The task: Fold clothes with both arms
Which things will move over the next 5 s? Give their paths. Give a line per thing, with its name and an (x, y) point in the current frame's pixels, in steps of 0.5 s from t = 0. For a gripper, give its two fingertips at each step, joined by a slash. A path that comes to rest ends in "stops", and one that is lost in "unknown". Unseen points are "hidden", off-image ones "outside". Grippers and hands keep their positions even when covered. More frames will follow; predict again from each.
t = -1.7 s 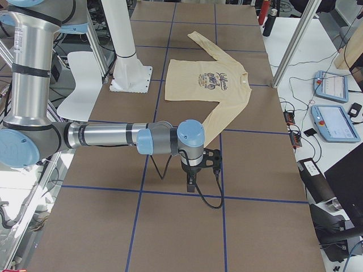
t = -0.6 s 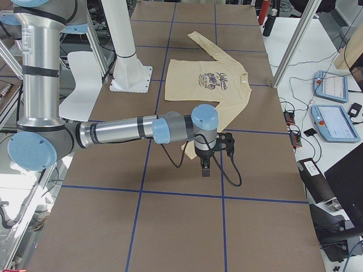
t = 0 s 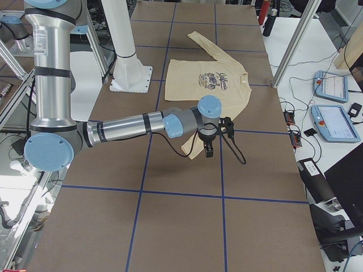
robot's right gripper: (205, 138)/(208, 155) (197, 137)/(199, 152) (192, 142)/(196, 156) (191, 145)/(194, 159) (188, 146)/(191, 159) (188, 149)/(190, 162) (188, 151)/(190, 160) (190, 152)/(191, 154) (194, 143)/(194, 143) (207, 120)/(207, 121) (220, 90)/(220, 90)

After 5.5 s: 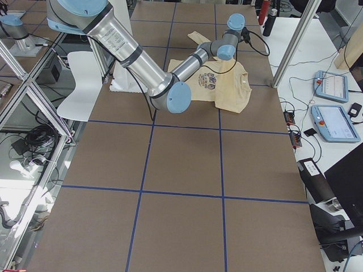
robot's left gripper: outside outside outside outside outside (217, 3)/(216, 7) (210, 15)/(211, 19) (199, 26)/(200, 30) (195, 29)/(196, 35) stops
robot's right gripper: (225, 57)/(225, 57) (226, 51)/(226, 51) (225, 56)/(225, 56) (225, 53)/(225, 54) (224, 47)/(227, 54) (223, 48)/(225, 58) (217, 65)/(218, 74) (211, 79)/(214, 88) (209, 81)/(212, 92) stops

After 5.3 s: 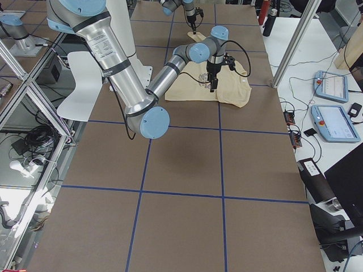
robot's left gripper: (194, 33)/(195, 35) (194, 33)/(194, 33) (194, 29)/(194, 29) (210, 26)/(210, 27) (226, 33)/(226, 33) (218, 58)/(218, 58) (216, 73)/(216, 73) (208, 80)/(209, 80) (207, 78)/(211, 79) (204, 66)/(209, 68) (200, 49)/(203, 51)
robot's right gripper: (209, 81)/(211, 92) (208, 83)/(211, 93) (205, 89)/(207, 100) (200, 96)/(201, 107) (198, 100)/(200, 111) (198, 103)/(200, 114) (199, 103)/(201, 114) (199, 104)/(201, 115) (201, 101)/(203, 112) (196, 89)/(196, 101) (179, 86)/(178, 97)

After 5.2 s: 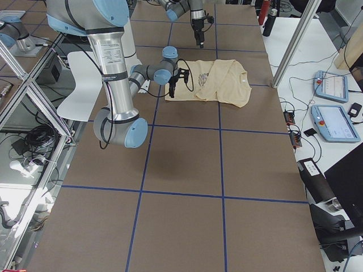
robot's left gripper: (198, 46)/(201, 48) (198, 45)/(201, 48) (198, 45)/(201, 48) (198, 45)/(201, 48) (196, 45)/(199, 49) (183, 52)/(186, 57) (173, 56)/(176, 62) (170, 58)/(172, 63) stops
robot's right gripper: (173, 87)/(172, 98) (168, 92)/(167, 101) (167, 96)/(166, 103) (167, 98)/(167, 99) (168, 97)/(168, 97) (168, 93)/(168, 93) stops

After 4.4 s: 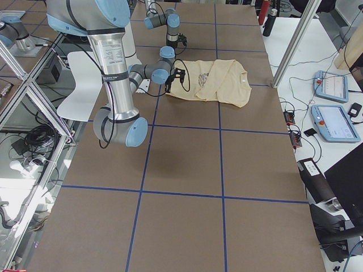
beige long-sleeve printed shirt: (210, 82) (210, 82) (210, 82) (210, 82) (210, 81) (209, 81) (207, 81) (202, 81) (204, 82) (210, 81) (214, 80)
robot's left gripper: (171, 58)/(172, 62) (171, 58)/(173, 62) (171, 58)/(172, 62) (170, 59)/(171, 62) (171, 61)/(171, 61) (172, 56)/(172, 56) (167, 51)/(167, 51) (158, 51)/(158, 52) (168, 49)/(168, 49) (191, 43)/(191, 43) (211, 38)/(211, 38)
robot's right gripper: (169, 92)/(169, 93) (169, 93)/(169, 93) (169, 93)/(169, 93) (169, 93)/(169, 93) (170, 93)/(170, 93) (169, 92)/(169, 92) (161, 93)/(161, 93) (154, 92)/(154, 92) (171, 91)/(171, 92) (198, 83)/(198, 84) (217, 84)/(217, 84)

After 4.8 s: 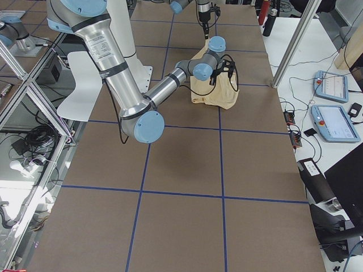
robot's left gripper: (205, 40)/(205, 40) (218, 41)/(218, 41) (220, 48)/(220, 48) (220, 54)/(220, 54) (220, 57)/(220, 57) (221, 57)/(221, 57) (223, 50)/(225, 54) (222, 43)/(224, 48) (220, 40)/(223, 44) stops
robot's right gripper: (211, 84)/(211, 84) (224, 85)/(224, 85) (233, 89)/(233, 89) (235, 94)/(235, 94) (231, 94)/(231, 94) (231, 95)/(231, 95) (233, 90)/(232, 98) (218, 87)/(216, 99) (208, 92)/(206, 104) (203, 95)/(201, 105) (198, 93)/(196, 101)

